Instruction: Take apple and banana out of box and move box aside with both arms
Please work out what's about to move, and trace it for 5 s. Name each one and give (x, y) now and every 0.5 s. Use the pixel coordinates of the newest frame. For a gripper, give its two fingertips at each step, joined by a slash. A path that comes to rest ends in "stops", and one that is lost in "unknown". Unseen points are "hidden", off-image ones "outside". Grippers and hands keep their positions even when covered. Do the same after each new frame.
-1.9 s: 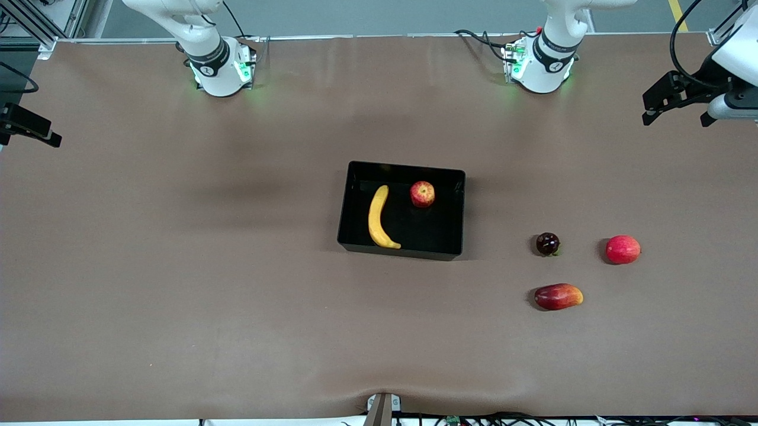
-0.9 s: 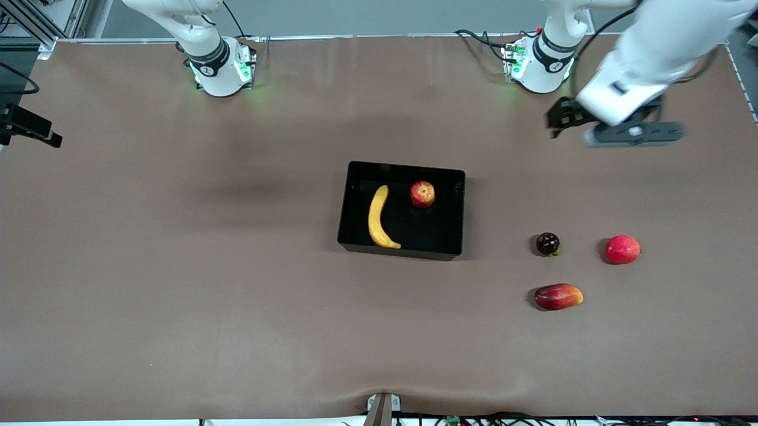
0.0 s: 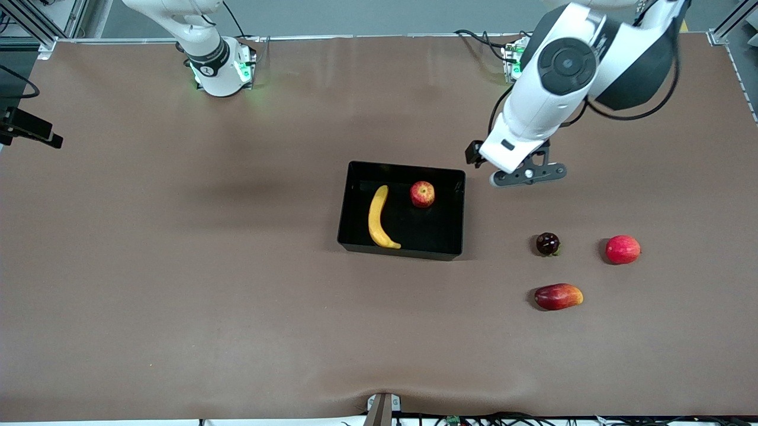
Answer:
red-yellow apple: (423, 194) (423, 194) (423, 194) (423, 194) hidden hidden hidden hidden hidden (526, 231) (581, 242)
robot's left gripper: (476, 165)/(517, 160) (458, 176)/(495, 172) (433, 186)/(468, 184) (420, 189)/(453, 186) (414, 196)/(446, 193) (406, 195)/(437, 193) (409, 194)/(438, 193) (412, 196)/(434, 195) (443, 213)/(469, 212) (516, 228)/(545, 229) (578, 236)/(607, 239)

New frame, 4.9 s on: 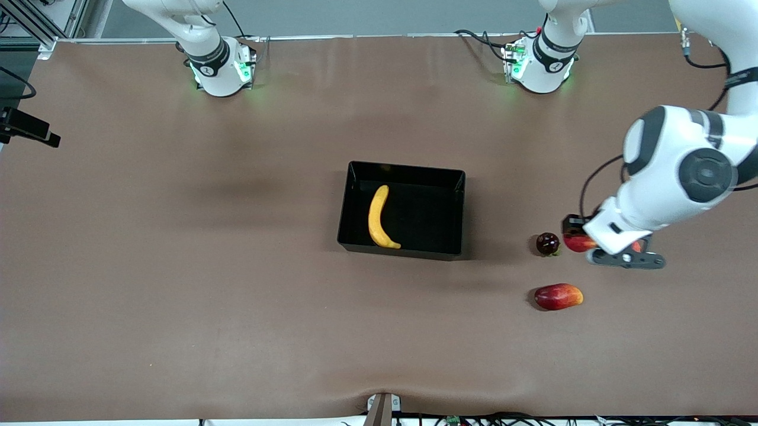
red-yellow apple: (578, 239) (592, 251) (590, 255) (588, 257) stops
robot's left gripper: (567, 234)/(595, 237) (582, 248)/(608, 250) (583, 255)/(609, 258) (578, 255)/(603, 259) (574, 256)/(598, 260) (580, 263)/(615, 269) (538, 249)/(575, 252) (452, 223)/(487, 225) (393, 205)/(426, 207) (372, 211)/(403, 212) (365, 209)/(395, 210)

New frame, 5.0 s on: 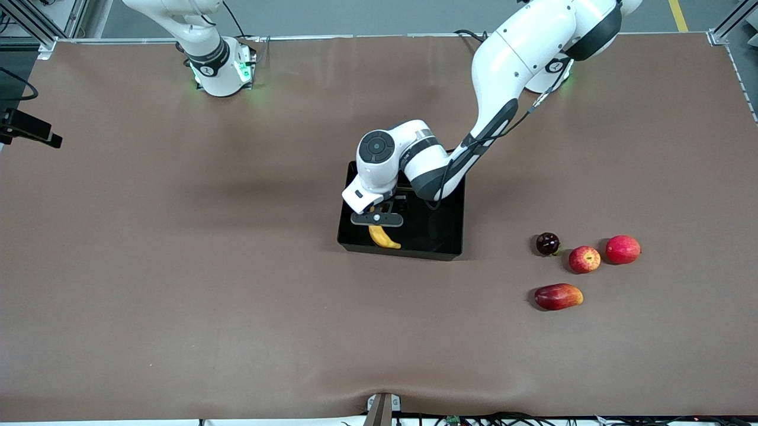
yellow banana: (380, 219) (380, 219) (380, 219) (383, 219) (386, 221) (405, 237) (439, 235) (529, 250) (591, 260) (613, 278) (625, 295)
black box: (402, 211) (402, 211) (402, 211) (402, 211) (402, 211) (405, 226) stops
robot's left gripper: (364, 209)/(395, 210) (360, 210)/(390, 210) (362, 214)/(392, 215) (368, 216)/(387, 216) (371, 220)/(383, 221) (389, 233)/(402, 233) (422, 229)/(436, 229) (509, 243)/(523, 244) (579, 253)/(593, 258) (608, 264)/(621, 271) (629, 280)/(641, 291)
robot's right gripper: (13, 139)/(59, 143) (17, 143)/(62, 147) (19, 146)/(64, 149) (39, 150)/(82, 152) (55, 143)/(95, 146) (85, 140)/(127, 143) (152, 145)/(192, 147) (236, 168)/(273, 171) (289, 203)/(322, 205) (322, 215)/(355, 217) (331, 228)/(348, 229)

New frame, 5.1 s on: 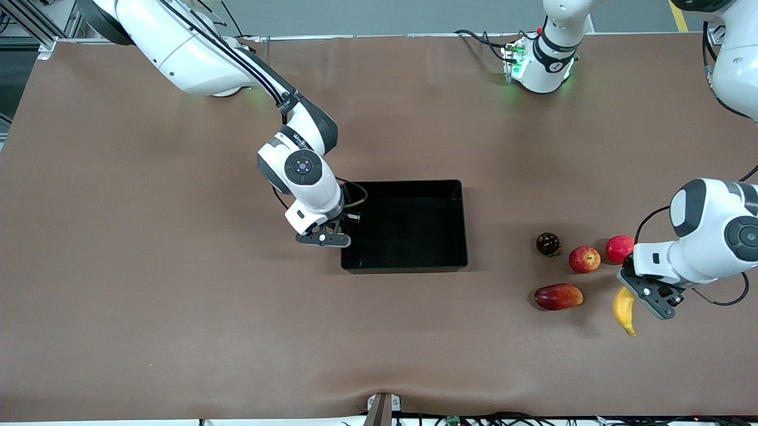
yellow banana: (627, 298) (615, 305) stops
black box: (405, 226) (394, 237) (337, 233) (280, 229) (211, 218) (181, 217) stops
robot's left gripper: (627, 282)/(638, 293) (613, 290)/(623, 300) (604, 288)/(613, 298) (604, 288)/(618, 303) (606, 286)/(635, 313) (617, 273)/(656, 297) (601, 259)/(644, 277) (581, 242)/(625, 255) (578, 233)/(623, 243) (578, 226)/(625, 233) (594, 223)/(642, 229)
robot's right gripper: (335, 229)/(346, 230) (334, 231)/(336, 231) (285, 225)/(287, 225) (215, 220)/(218, 220) (148, 212)/(150, 213) (117, 213)/(119, 213) (122, 219)/(124, 219) (118, 223)/(127, 223) (87, 211)/(115, 205) (44, 206)/(82, 192) outside/(38, 138)

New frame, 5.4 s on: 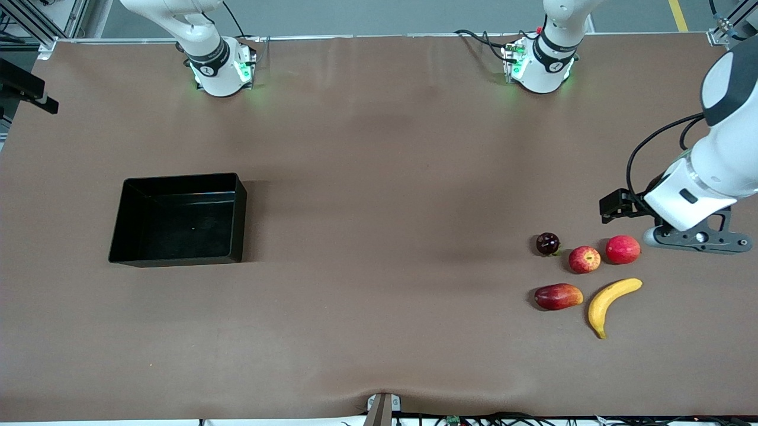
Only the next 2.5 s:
robot's left gripper: (605, 220)/(654, 224) (617, 220)/(666, 224) (623, 216)/(671, 218) (625, 205)/(675, 207) (621, 178)/(674, 177) (630, 158)/(682, 154)

